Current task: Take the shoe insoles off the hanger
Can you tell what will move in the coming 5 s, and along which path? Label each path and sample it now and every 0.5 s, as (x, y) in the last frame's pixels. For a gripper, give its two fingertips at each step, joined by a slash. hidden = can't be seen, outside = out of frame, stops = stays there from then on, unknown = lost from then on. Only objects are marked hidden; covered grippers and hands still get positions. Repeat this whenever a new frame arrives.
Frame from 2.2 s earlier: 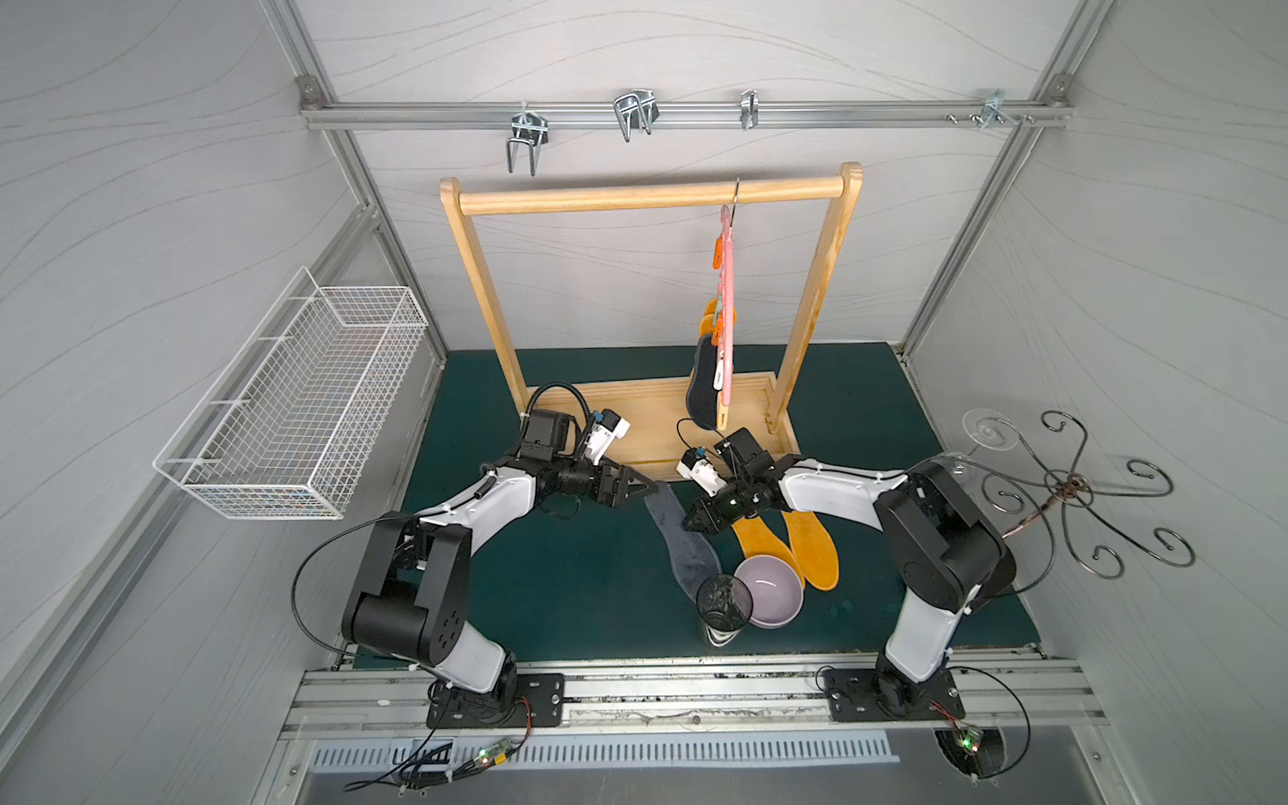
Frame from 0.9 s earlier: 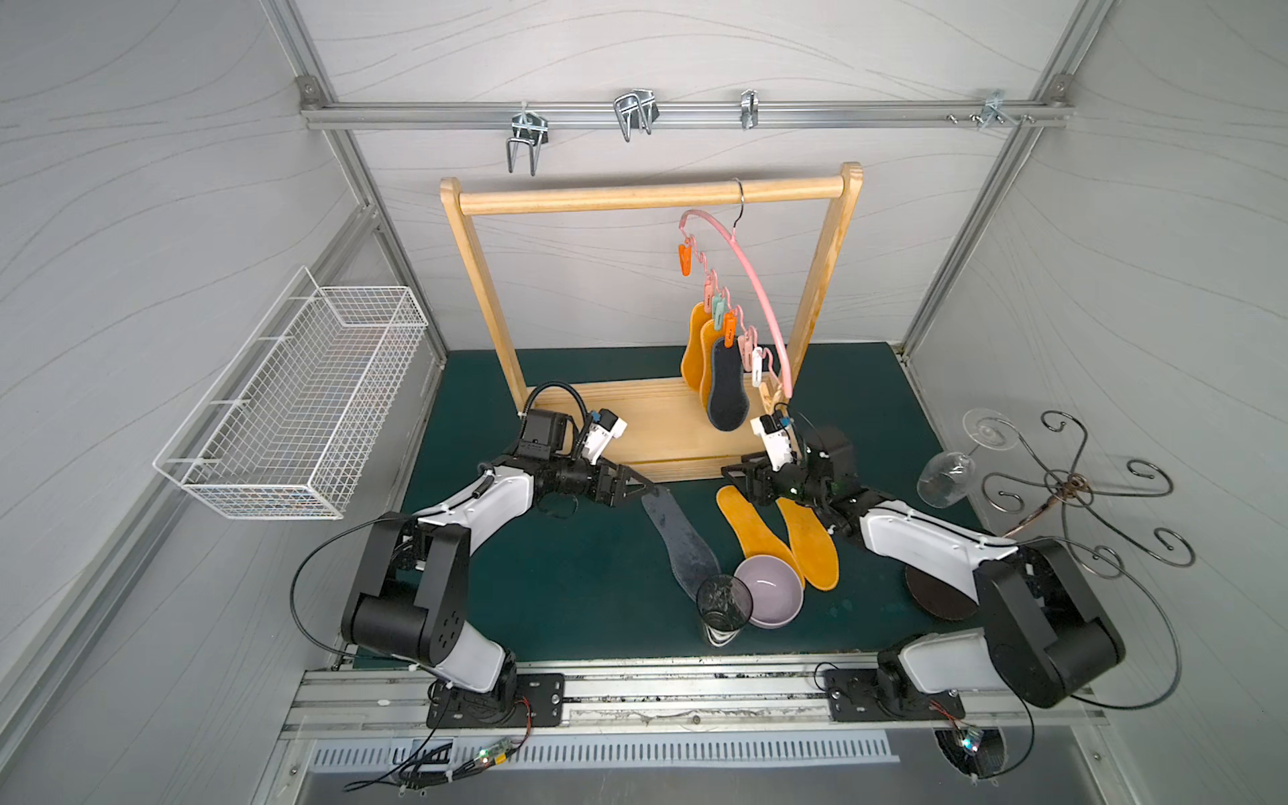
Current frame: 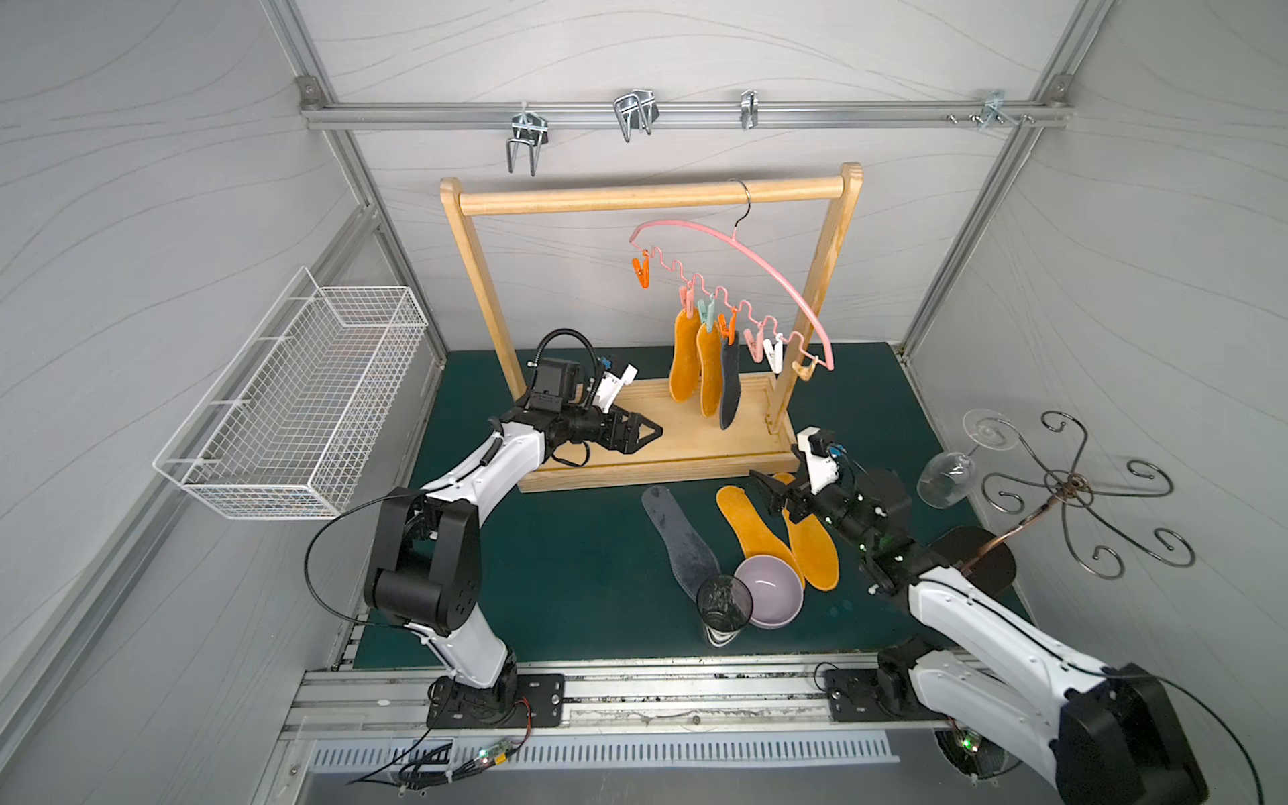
yellow insole: (684, 354) (688, 348) (690, 352) (700, 344) (707, 342) (716, 342) (722, 344) stops
robot's left gripper: (638, 419)/(663, 432) (659, 417)/(689, 440) (679, 397)/(704, 425) (705, 382)/(719, 401) (699, 370)/(715, 388) (681, 371)/(698, 390) (708, 387)/(717, 405) (705, 382)/(716, 403) (675, 389)/(688, 412) (693, 375)/(703, 400) (706, 393)/(709, 402)
robot's right gripper: (752, 472)/(791, 448) (758, 481)/(799, 458) (766, 475)/(809, 453) (776, 475)/(822, 454) (778, 472)/(824, 451) (777, 475)/(823, 453) (778, 475)/(824, 453) (778, 476)/(824, 454) (755, 478)/(793, 446) (752, 488)/(786, 451) (752, 489)/(787, 452)

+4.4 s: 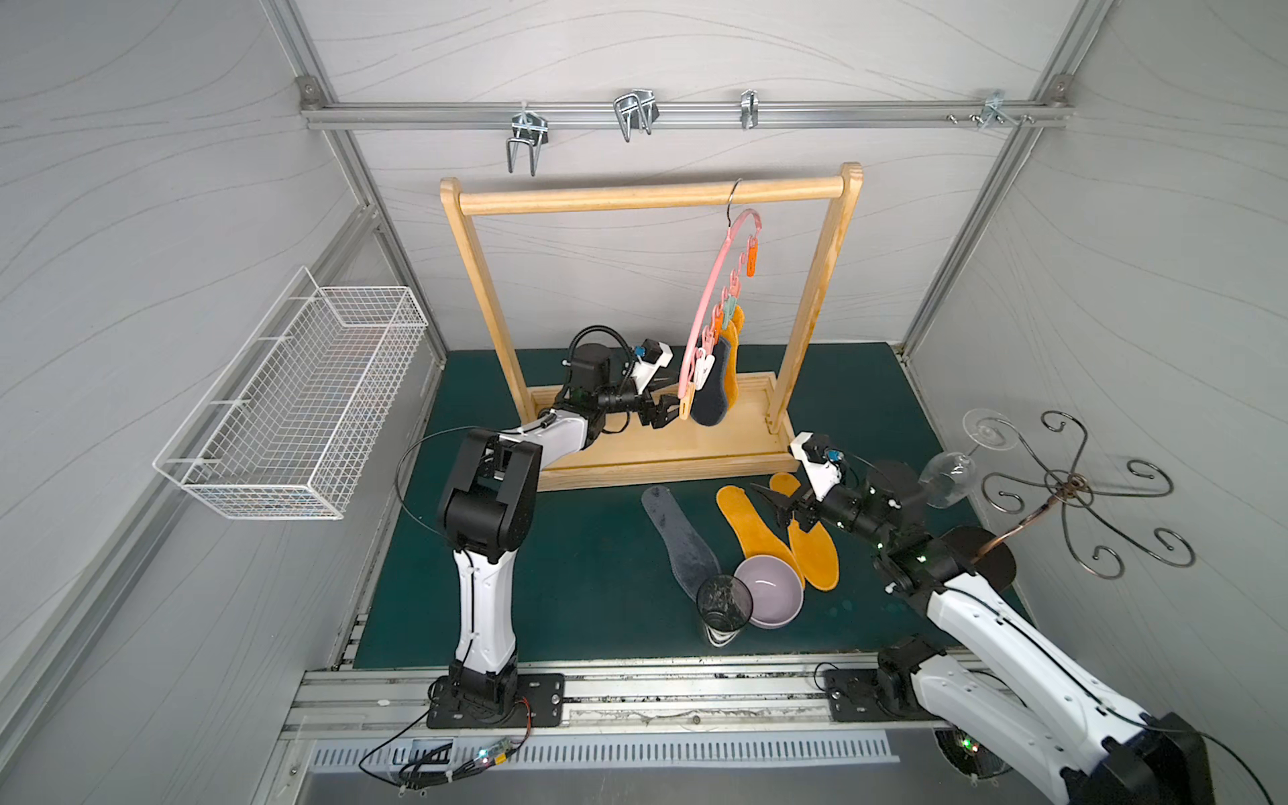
pink clip hanger: (718, 300) (718, 302) (721, 304) (727, 306) (732, 304) (728, 306) (710, 307) (700, 318) stops
dark grey insole: (712, 380) (717, 390) (721, 390) (731, 386) (728, 392) (724, 407) (703, 414) (692, 431) (686, 441) stops
yellow insole: (727, 364) (722, 362) (722, 362) (712, 358) (710, 362) (702, 370) (694, 370) (688, 378) (714, 402) (684, 384) (696, 390)
yellow insole: (731, 346) (731, 346) (728, 346) (717, 338) (702, 344) (686, 350) (685, 350) (682, 358) (728, 386) (676, 360) (698, 368)
robot's left gripper: (685, 377)/(697, 403) (706, 389)/(709, 397) (716, 393)/(719, 404) (723, 404)/(727, 414) (726, 407)/(727, 408) (716, 423)/(717, 425) (697, 430)/(697, 431) (681, 445)/(682, 446) (677, 455)/(677, 456) stops
robot's right gripper: (752, 486)/(787, 451) (752, 489)/(787, 452) (753, 489)/(788, 452) (754, 488)/(790, 451) (757, 487)/(793, 450) (768, 468)/(811, 448) (762, 446)/(799, 430) (737, 420)/(762, 402) (715, 382)/(730, 374) (685, 364)/(694, 361) (685, 347)/(690, 347)

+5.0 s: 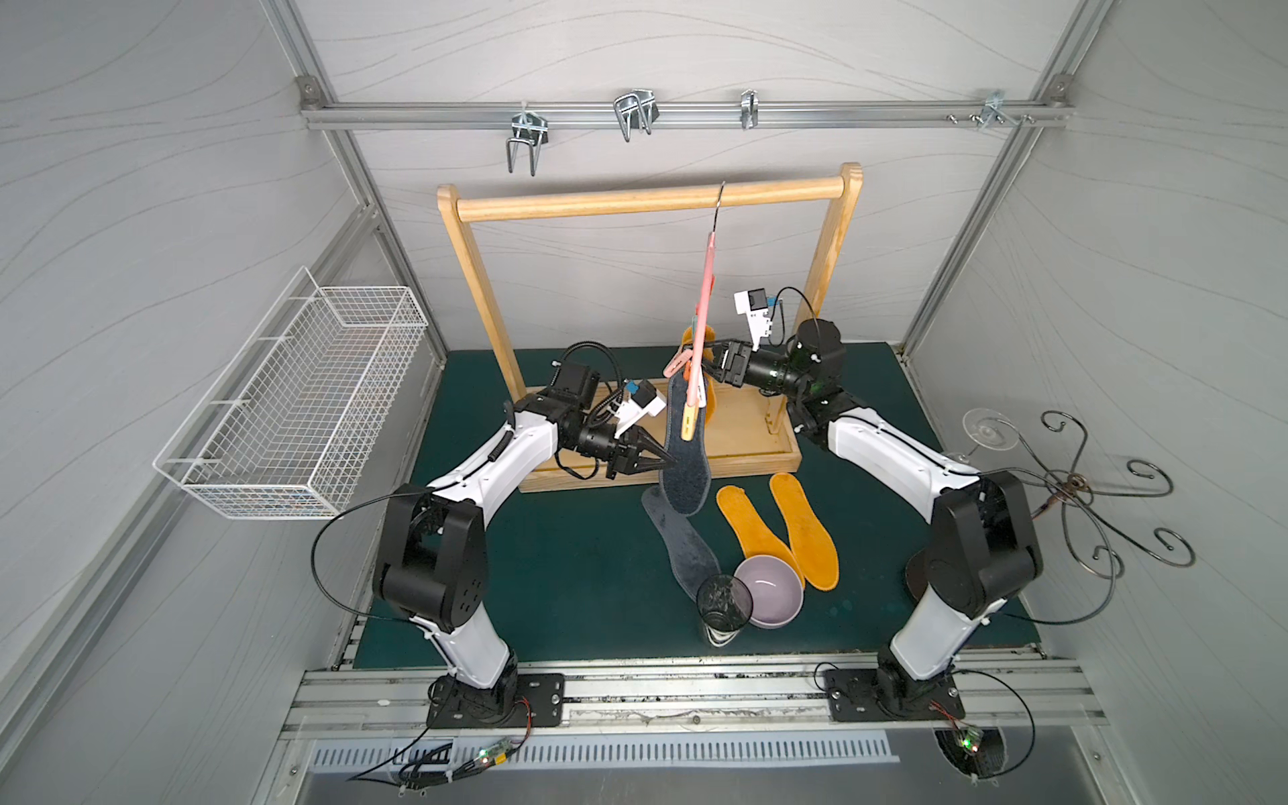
dark grey insole: (684, 447) (684, 447) (668, 452) (644, 465) (630, 485) (622, 511) (622, 537) (626, 559) (636, 559) stops
yellow insole: (696, 390) (710, 382) (707, 380) (697, 364) stops
yellow insole: (698, 368) (727, 372) (714, 358) (706, 346) (711, 346) (716, 347) stops
robot's left gripper: (675, 463)/(675, 464) (674, 462)/(674, 463) (658, 469)/(658, 470) (633, 491)/(634, 492) (618, 500)/(619, 500) (614, 518)/(615, 518) (615, 537)/(616, 536) (619, 557)/(620, 555) (631, 564)/(632, 563) (629, 567)/(642, 555) (618, 566)/(636, 552)
robot's right gripper: (685, 347)/(690, 347) (692, 339)/(693, 339) (694, 340)/(696, 340) (698, 353)/(701, 353) (710, 373)/(717, 372) (727, 391)/(746, 380) (729, 398)/(752, 389) (730, 402)/(755, 394) (735, 404)/(761, 396) (737, 408)/(764, 401) (737, 412)/(765, 405)

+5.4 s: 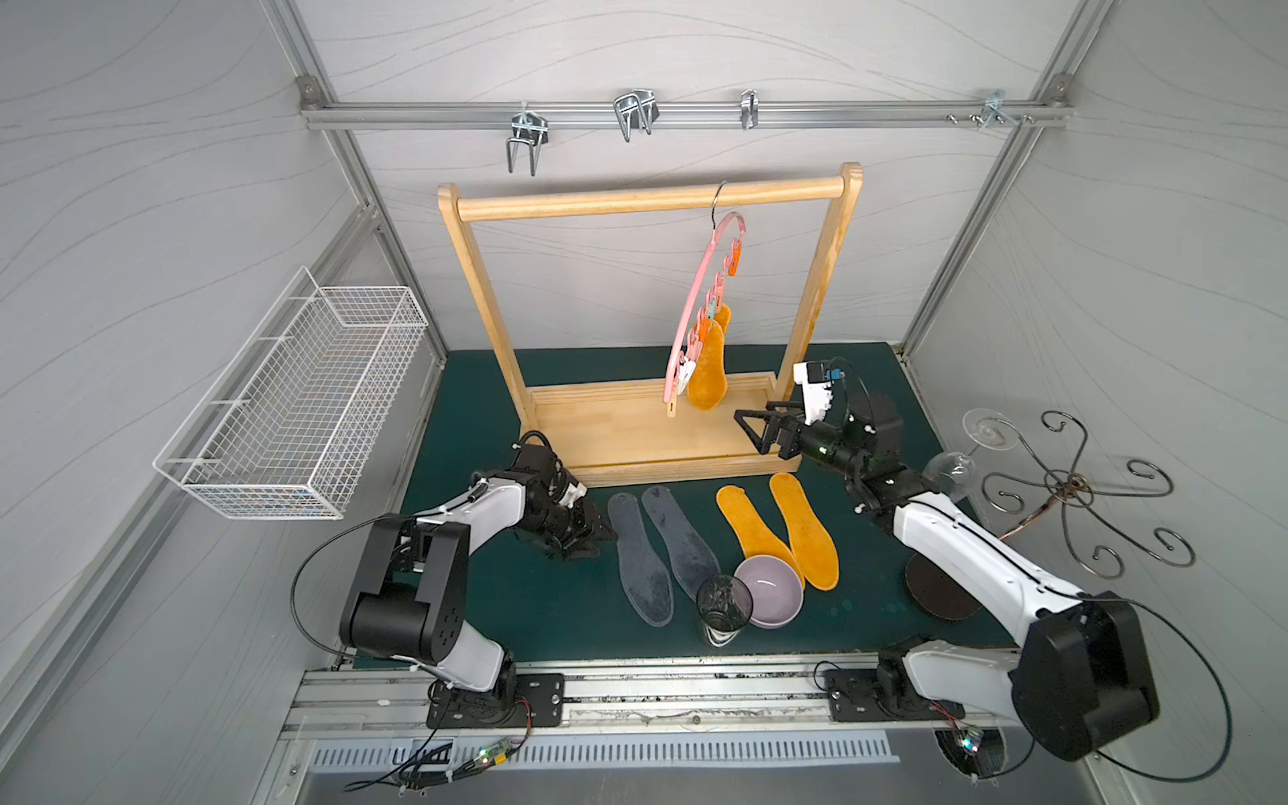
pink clip hanger: (702, 306) (704, 306) (704, 306) (704, 306) (704, 307) (706, 308) (705, 308) (711, 313) (727, 309) (734, 313) (738, 317)
yellow insole: (706, 366) (709, 369) (705, 369) (705, 369) (704, 369) (702, 372) (699, 376) (695, 383) (707, 383) (713, 388) (718, 398)
yellow insole: (714, 346) (716, 348) (719, 348) (718, 348) (717, 348) (718, 348) (715, 348) (716, 355) (744, 350) stops
robot's left gripper: (599, 551)/(617, 538) (585, 516)/(607, 504) (540, 480)/(579, 476) (479, 485)/(523, 481) (484, 484)/(526, 479) (486, 483)/(527, 479) (489, 483)/(528, 479) (488, 485)/(528, 481) (515, 442)/(550, 445) (570, 425)/(599, 433) (626, 418)/(648, 431)
robot's right gripper: (737, 414)/(767, 406) (732, 420)/(764, 403) (709, 409)/(742, 377) (699, 382)/(729, 350) (692, 383)/(713, 357) (690, 374)/(700, 361) (683, 379)/(688, 373) (686, 383)/(687, 382) (699, 385)/(700, 384) (708, 389)/(709, 388) (714, 398)/(715, 398)

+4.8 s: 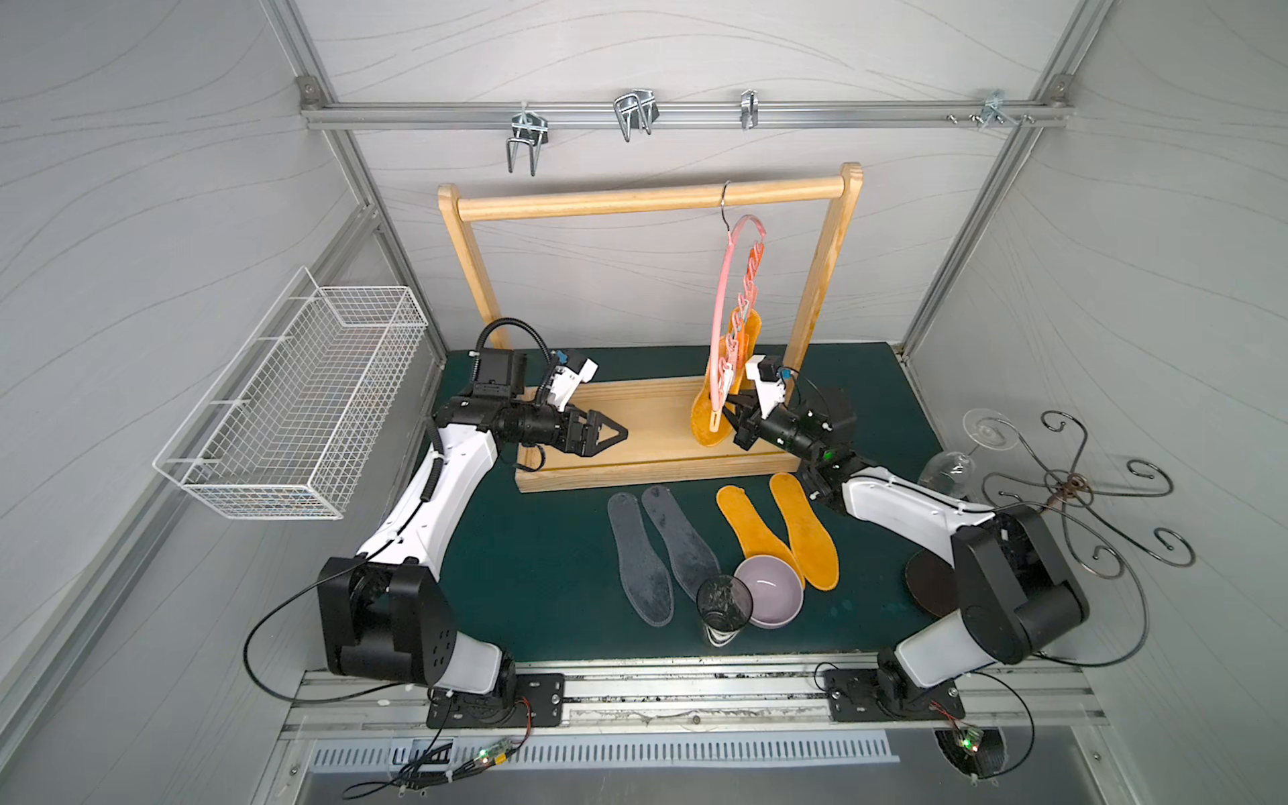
yellow insole: (714, 392) (723, 405) (729, 416) (730, 423) (728, 428) (726, 431) (724, 431) (724, 431) (724, 431) (726, 435) (725, 443)
robot's left gripper: (602, 424)/(627, 434) (657, 415)/(677, 428) (692, 427)/(707, 439) (711, 453)/(716, 457) (716, 464)/(716, 464) (716, 468)/(716, 468) (716, 468)/(716, 469) (715, 469)/(716, 469) (715, 470)/(715, 470) (715, 473)/(715, 473) (713, 481)/(713, 481)
robot's right gripper: (712, 394)/(713, 393) (719, 405)/(720, 404) (723, 417)/(724, 416) (724, 419)/(725, 418) (724, 421)/(726, 420) (727, 411)/(732, 410) (739, 381)/(745, 382) (731, 361)/(739, 361) (729, 335)/(739, 336) stops

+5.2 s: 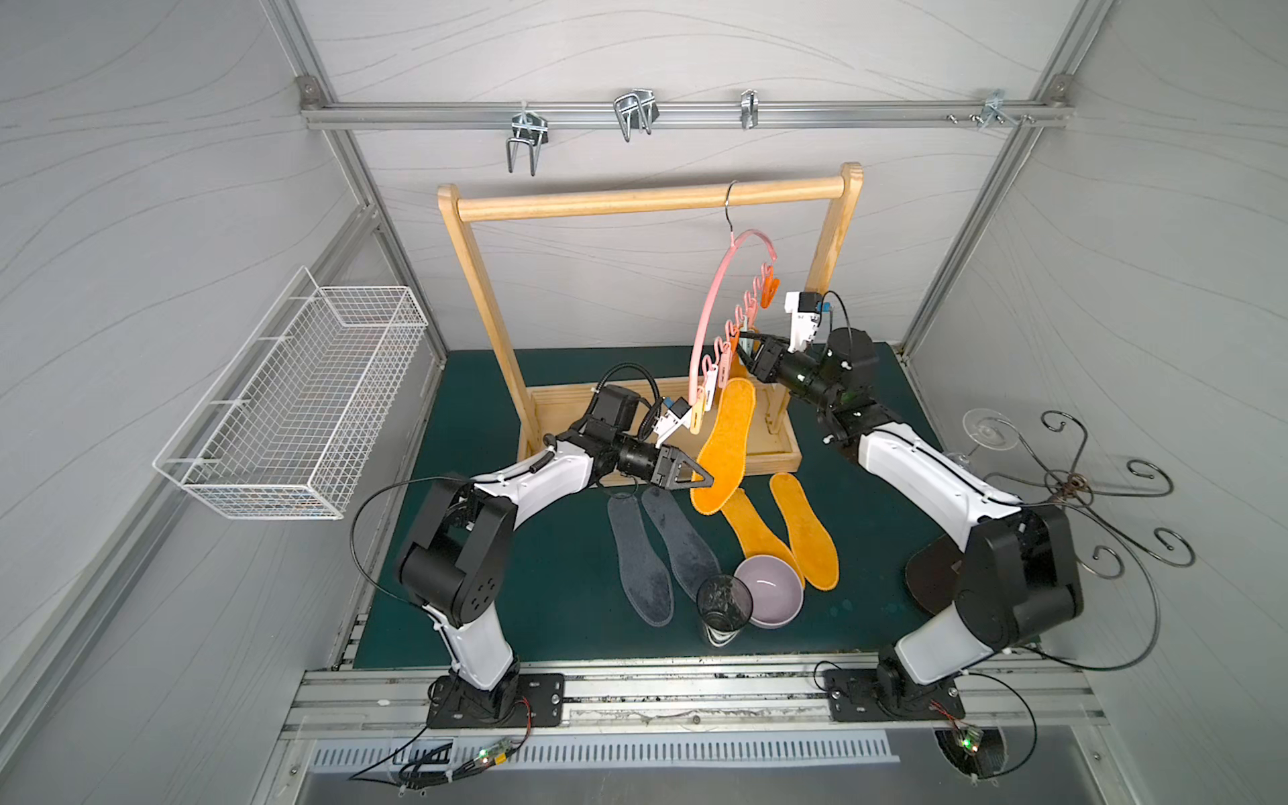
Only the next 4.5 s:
pink clip hanger: (731, 322) (727, 317) (726, 311) (731, 303) stops
yellow insole: (724, 447) (723, 447) (722, 447) (723, 446) (724, 443) (724, 444) (724, 450) (722, 459) (696, 465) (656, 490)
yellow insole: (741, 364) (716, 351) (700, 344) (703, 349) (692, 347) (696, 351) (693, 353) (688, 344) (686, 352) (702, 342)
robot's left gripper: (713, 482)/(713, 482) (713, 482)/(713, 482) (713, 481)/(713, 481) (713, 480)/(714, 480) (714, 479)/(714, 479) (718, 481)/(718, 481) (721, 483)/(722, 484) (694, 472)/(705, 472) (641, 449)/(662, 449) (590, 438)/(617, 435)
robot's right gripper: (731, 336)/(739, 337) (732, 367)/(744, 370) (746, 390)/(760, 393) (767, 438)/(788, 441) (750, 459)/(763, 466) (733, 454)/(741, 462) (729, 448)/(729, 449) (723, 457)/(723, 457) (695, 462)/(696, 463) (651, 487)/(652, 488)

